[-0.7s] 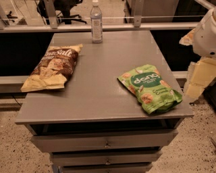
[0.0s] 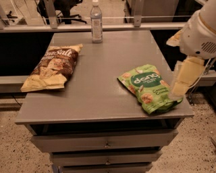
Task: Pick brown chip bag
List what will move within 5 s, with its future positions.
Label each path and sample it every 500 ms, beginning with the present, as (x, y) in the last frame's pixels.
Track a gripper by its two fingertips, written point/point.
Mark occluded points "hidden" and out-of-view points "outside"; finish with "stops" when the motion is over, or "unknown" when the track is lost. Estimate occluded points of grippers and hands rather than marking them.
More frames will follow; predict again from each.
brown chip bag: (54, 68) (54, 68) (54, 68) (54, 68) (54, 68) (54, 68) (54, 68) (53, 68) (54, 66) (53, 59) (49, 48)
robot gripper: (173, 98)/(167, 43) (147, 91)/(148, 40) (122, 85)/(128, 37) (95, 81)/(108, 36) (67, 82)/(86, 41) (42, 85)/(66, 47) (33, 90)/(56, 55) (37, 86)/(51, 64) (41, 77)/(48, 66) (43, 61)/(46, 57) (40, 45)/(42, 42)

